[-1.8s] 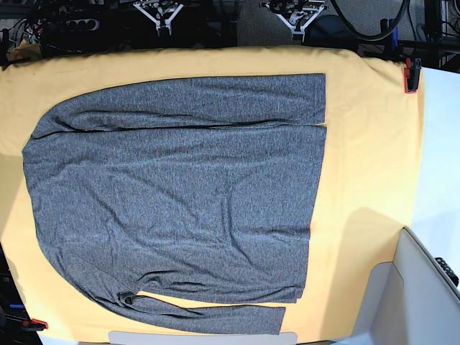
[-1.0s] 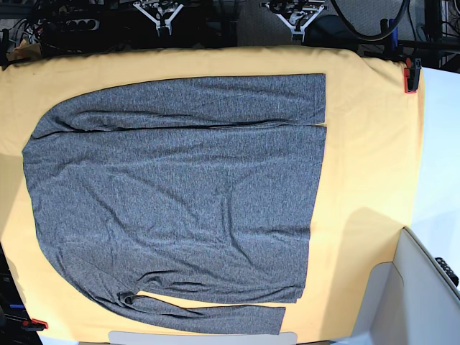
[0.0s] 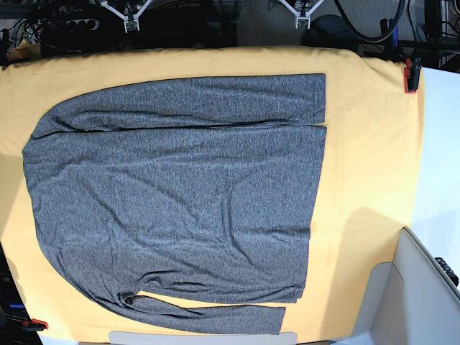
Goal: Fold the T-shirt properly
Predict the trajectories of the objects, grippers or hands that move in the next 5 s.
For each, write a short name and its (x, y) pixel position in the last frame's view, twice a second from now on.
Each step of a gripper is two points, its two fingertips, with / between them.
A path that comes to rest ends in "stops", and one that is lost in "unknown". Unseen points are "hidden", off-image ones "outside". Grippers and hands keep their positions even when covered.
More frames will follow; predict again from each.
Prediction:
robot's left gripper: (278, 12)/(277, 12) outside (297, 11)/(296, 10) (286, 9)/(280, 7) (285, 42)/(274, 37) (281, 56)/(270, 50) (267, 60)/(256, 54) (267, 59)/(256, 52) (267, 58)/(256, 52) (303, 98)/(294, 96) (309, 75)/(301, 79)
robot's right gripper: (140, 23)/(140, 24) (118, 17)/(118, 18) (99, 19)/(98, 19) (79, 50)/(77, 50) (84, 113)/(76, 108) (50, 120)/(49, 112) (50, 127)/(50, 116) (65, 132)/(66, 122) (79, 141)/(79, 131) (88, 131)/(88, 131) (88, 130)/(88, 130)

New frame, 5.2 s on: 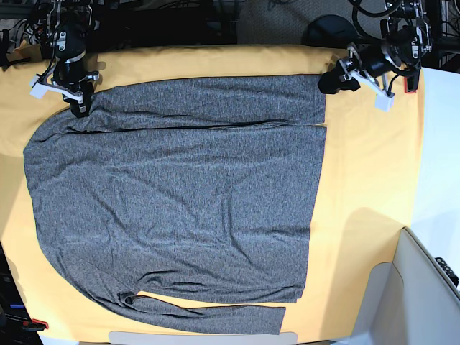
gray long-sleeved T-shirt: (178, 196) (178, 196) (178, 196) (177, 196) (177, 205) (177, 215) (177, 223) stops
robot's left gripper: (299, 72)/(291, 74) (282, 67)/(276, 69) (275, 68)/(275, 68) (267, 75)/(267, 75) (255, 121)/(255, 121) (268, 155)/(268, 155) (273, 155)/(270, 155) (283, 143)/(275, 141) (288, 135)/(280, 133) (288, 136)/(280, 134) (313, 116)/(305, 117)
robot's right gripper: (88, 130)/(88, 130) (88, 129)/(88, 129) (82, 120)/(82, 120) (70, 128)/(70, 127) (63, 179)/(63, 179) (65, 207)/(65, 207) (69, 200)/(68, 199) (66, 189)/(55, 179) (46, 158)/(40, 145) (57, 184)/(55, 170) (58, 177)/(58, 175)

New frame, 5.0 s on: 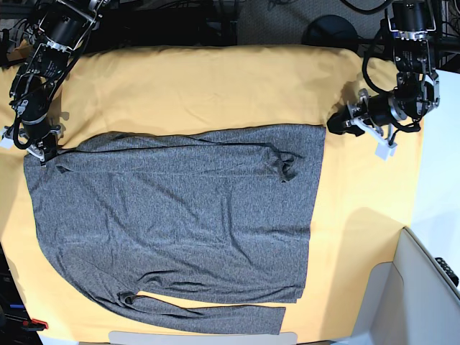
gray long-sleeved T-shirt: (175, 221) (175, 221) (175, 221) (173, 220) (171, 224) (171, 231) (176, 242) (178, 246) stops
robot's left gripper: (313, 116)/(305, 117) (296, 117)/(288, 119) (289, 130)/(289, 130) (287, 128)/(286, 128) (288, 149)/(287, 149) (288, 187)/(287, 187) (303, 196)/(302, 196) (304, 196)/(303, 196) (308, 197)/(307, 198) (313, 194)/(304, 198) (317, 178)/(308, 183)
robot's right gripper: (58, 177)/(58, 175) (60, 176)/(60, 174) (60, 172)/(60, 171) (50, 162)/(50, 161) (60, 188)/(59, 187) (49, 215)/(48, 214) (54, 215)/(53, 215) (42, 216)/(41, 216) (43, 235)/(42, 235) (72, 227)/(48, 223) (59, 216)/(34, 213)

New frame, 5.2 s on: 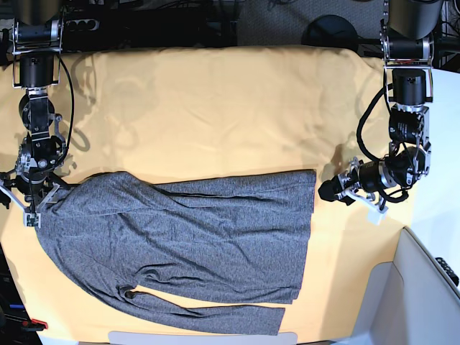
robot's left gripper: (314, 181)/(305, 185) (312, 167)/(303, 171) (312, 165)/(303, 169) (311, 163)/(302, 167) (312, 163)/(303, 166) (311, 163)/(302, 166) (311, 162)/(302, 166) (309, 159)/(300, 162) (308, 157)/(299, 161) (305, 153)/(296, 156) (313, 162)/(305, 166)
robot's right gripper: (38, 221)/(14, 221) (56, 179)/(31, 180) (49, 179)/(41, 156) (68, 217)/(69, 193) (36, 218)/(38, 194) (68, 219)/(68, 195) (82, 238)/(79, 215) (46, 230)/(43, 207) (45, 242)/(43, 218) (62, 257)/(55, 234) (58, 235)/(57, 230)

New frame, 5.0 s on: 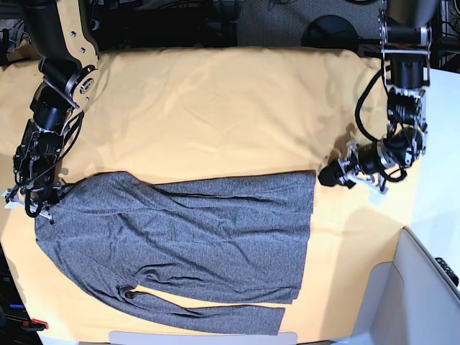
robot's left gripper: (313, 162)/(305, 166) (307, 171)/(299, 178) (290, 175)/(282, 181) (281, 178)/(271, 184) (289, 185)/(278, 189) (286, 182)/(272, 185) (281, 183)/(261, 186) (290, 172)/(269, 177) (292, 165)/(270, 171) (279, 169)/(257, 172) (279, 179)/(278, 180)

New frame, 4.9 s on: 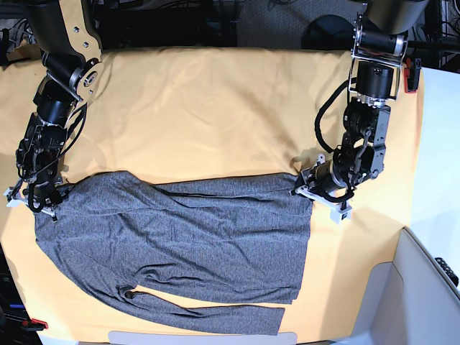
gray long-sleeved T-shirt: (176, 244) (176, 244) (178, 241) (177, 219) (173, 186) (171, 169) (170, 164) (169, 163) stops
robot's left gripper: (280, 179)/(276, 180) (282, 181)/(281, 181) (280, 171)/(278, 171) (293, 153)/(292, 153) (303, 114)/(301, 115) (303, 88)/(301, 88) (301, 77)/(300, 78) (299, 72)/(297, 72) (300, 71)/(294, 73) (300, 63)/(288, 66) (300, 62)/(287, 65)
robot's right gripper: (61, 229)/(58, 222) (60, 224)/(59, 221) (58, 217)/(57, 215) (50, 183)/(48, 181) (38, 141)/(36, 139) (32, 124)/(30, 122) (27, 113)/(25, 111) (27, 112)/(25, 111) (33, 117)/(27, 113) (33, 113)/(23, 108) (33, 112)/(23, 106)

